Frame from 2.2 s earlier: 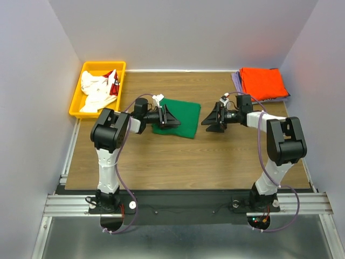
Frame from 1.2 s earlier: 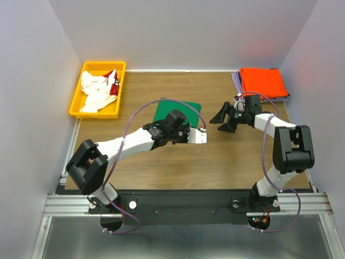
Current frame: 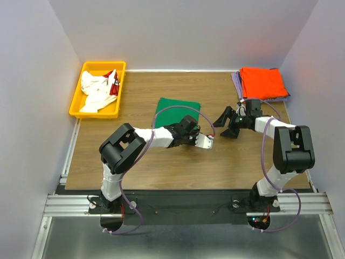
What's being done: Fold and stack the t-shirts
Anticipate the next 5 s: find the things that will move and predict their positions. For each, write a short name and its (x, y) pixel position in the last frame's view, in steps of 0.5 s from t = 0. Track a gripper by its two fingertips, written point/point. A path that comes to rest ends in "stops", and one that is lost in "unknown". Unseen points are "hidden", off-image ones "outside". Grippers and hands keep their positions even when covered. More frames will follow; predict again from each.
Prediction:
folded green t-shirt: (177, 118) (180, 118) (184, 119) (185, 120) (186, 120) (189, 119) (202, 111) (227, 95) (240, 85) (247, 80) (253, 72)
robot's left gripper: (192, 136)/(192, 136) (200, 130)/(200, 130) (203, 124)/(203, 124) (206, 124)/(206, 124) (208, 123)/(208, 123) (206, 121)/(207, 126) (169, 92)/(178, 106) (162, 113)/(172, 125) stops
robot's right gripper: (212, 125)/(220, 134) (211, 120)/(217, 131) (210, 112)/(213, 125) (202, 107)/(205, 119) (199, 106)/(201, 116) (201, 113)/(201, 113) (211, 103)/(211, 103) (235, 80)/(235, 80) (249, 72)/(249, 72) (254, 67)/(254, 67) (263, 54)/(263, 54)

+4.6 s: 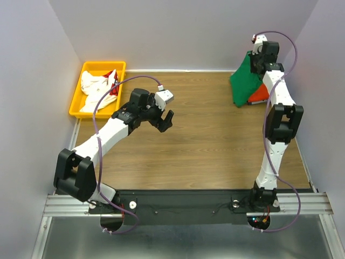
folded green t-shirt: (248, 80) (255, 70) (257, 66) (257, 66) (255, 66) (254, 72) (257, 77) (262, 81) (264, 83) stops
robot's left gripper: (161, 113)/(172, 125) (161, 113)/(172, 125) (161, 114)/(172, 125) (161, 114)/(172, 126) (162, 115)/(172, 126) (161, 115)/(172, 126) (162, 117)/(172, 128) (162, 118)/(173, 129) (162, 119)/(173, 129) (158, 114)/(169, 124) (149, 102)/(162, 110)
robot's right gripper: (255, 66)/(255, 66) (264, 52)/(264, 52) (266, 53)/(266, 53) (262, 53)/(262, 53) (260, 52)/(260, 52) (259, 54)/(259, 54) (268, 67)/(268, 67) (276, 69)/(276, 69) (277, 74)/(280, 75) (272, 70)/(288, 71) (265, 66)/(280, 67)

